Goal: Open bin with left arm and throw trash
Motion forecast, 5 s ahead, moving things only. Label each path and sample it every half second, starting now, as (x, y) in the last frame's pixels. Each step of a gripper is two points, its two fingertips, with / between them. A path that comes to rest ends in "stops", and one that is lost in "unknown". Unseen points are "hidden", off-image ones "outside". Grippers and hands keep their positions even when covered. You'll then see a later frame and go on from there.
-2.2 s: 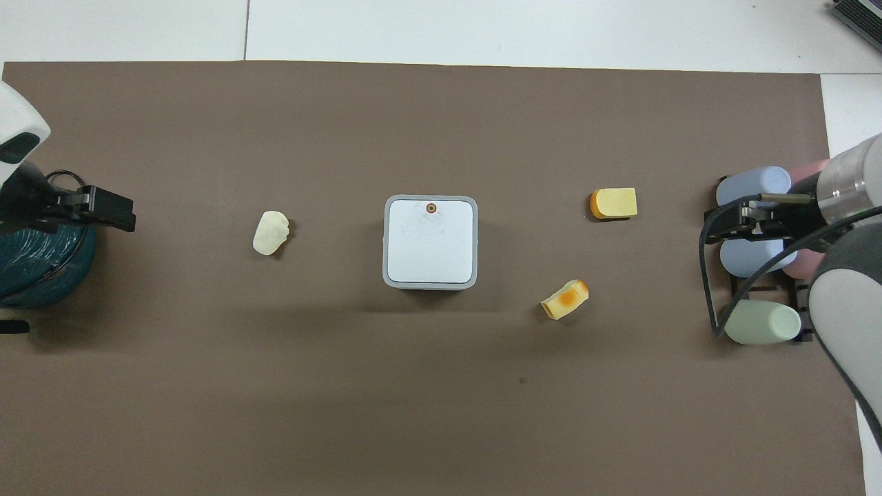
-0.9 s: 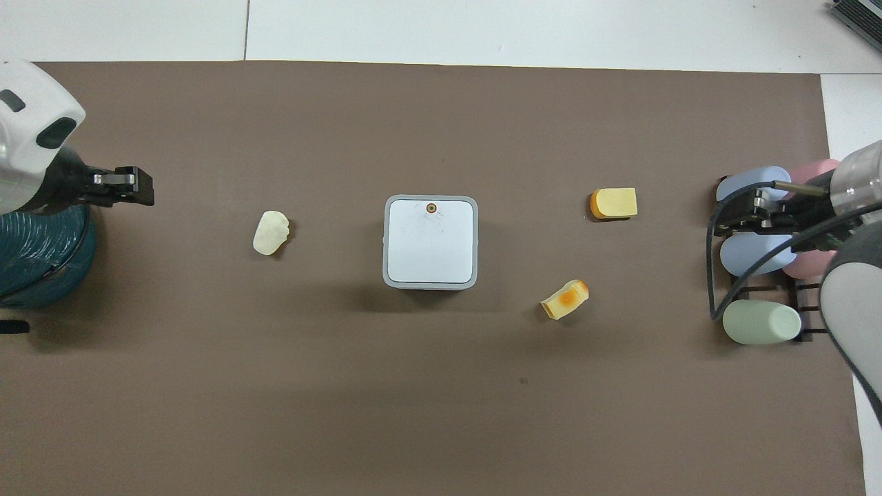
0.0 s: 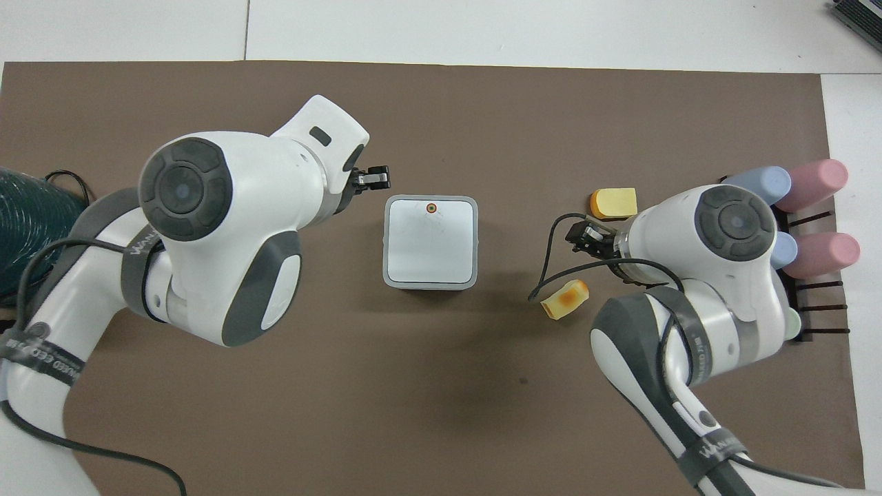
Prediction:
white bin lid: (430, 242) (430, 242) (430, 242) (430, 243) (430, 245) (430, 273) stops
toasted bread piece: (565, 299) (565, 299) (572, 287) (577, 254) (576, 211) (559, 203) (497, 217) (442, 245) stops
robot's left gripper: (376, 180)/(363, 181) (418, 192)/(413, 192) (443, 207)/(438, 207) (445, 210)/(439, 210) (394, 190)/(384, 191) (313, 171)/(298, 173) (298, 191)/(250, 192) (289, 211)/(238, 208) (295, 227)/(248, 223) (290, 230)/(268, 228) (282, 222)/(277, 221)
robot's right gripper: (626, 275)/(579, 247) (597, 302)/(557, 278) (577, 289)/(567, 283) (590, 247)/(587, 245) (588, 209)/(584, 207) (549, 195)/(546, 191) (468, 216)/(465, 212) (460, 245)/(438, 222) (468, 242)/(430, 201) (506, 224)/(463, 191) (615, 203)/(567, 193)

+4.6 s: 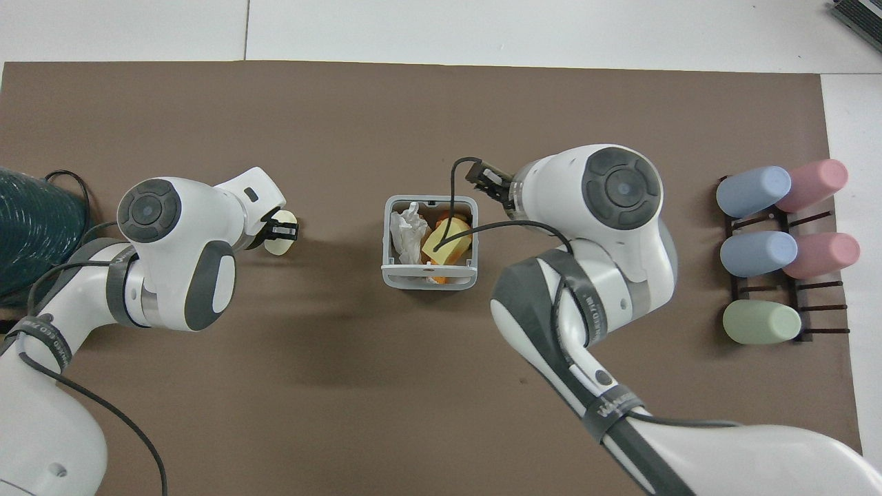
cream-white food scrap: (280, 231) (280, 229) (347, 204) (416, 244) (425, 244) (425, 238) stops
yellow bread chunk with orange end: hidden (613, 203) (613, 203) (613, 203) (615, 197) (574, 191) (530, 188) (480, 203) (460, 212) (458, 214) hidden
robot's left gripper: (287, 230)/(271, 228) (281, 216)/(277, 215) (340, 198)/(337, 199) (415, 231)/(411, 232) (429, 224)/(413, 228) (411, 185)/(356, 206) (230, 161)/(166, 177) (118, 177)/(40, 183) (89, 194)/(10, 193) (101, 181)/(24, 177) (105, 184)/(28, 180)
robot's right gripper: (524, 218)/(480, 188) (620, 204)/(572, 196) (637, 208)/(593, 218) (632, 201)/(591, 214) (617, 194)/(606, 197) (601, 188)/(592, 188) (508, 211)/(498, 210) (469, 224)/(459, 223) (474, 224)/(440, 222) (469, 223)/(425, 221) (472, 220)/(418, 216)

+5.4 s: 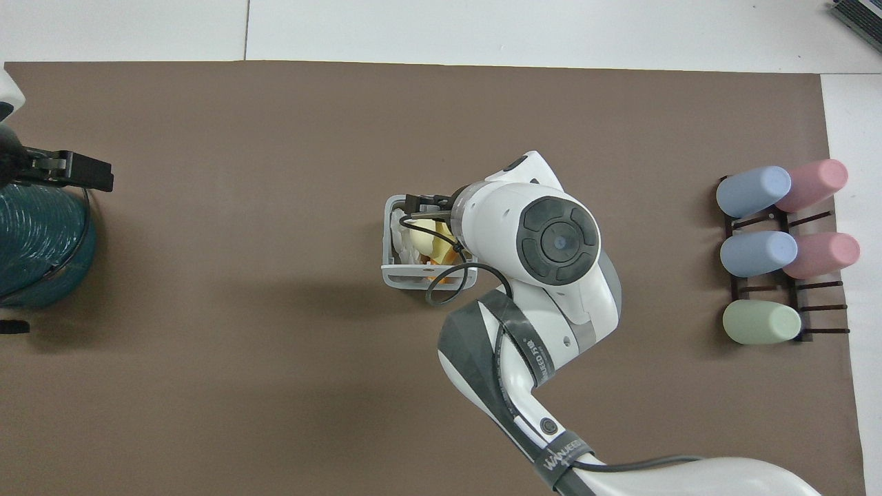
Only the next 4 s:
yellow bread chunk with orange end: (462, 219) (464, 218) (464, 218) hidden (425, 246) stops
robot's left gripper: (105, 183)/(28, 179) (118, 177)/(44, 175) (117, 177)/(43, 174) (115, 176)/(41, 174) (115, 176)/(41, 174) (116, 179)/(42, 177) (120, 207)/(49, 205) (114, 207)/(41, 206) (114, 207)/(41, 206)
robot's right gripper: (481, 208)/(426, 203) (505, 187)/(462, 183) (467, 195)/(454, 192) (427, 224)/(411, 218) (433, 219)/(406, 207) (518, 189)/(466, 170) (639, 199)/(579, 182) (736, 215)/(670, 200) (776, 237)/(706, 229)

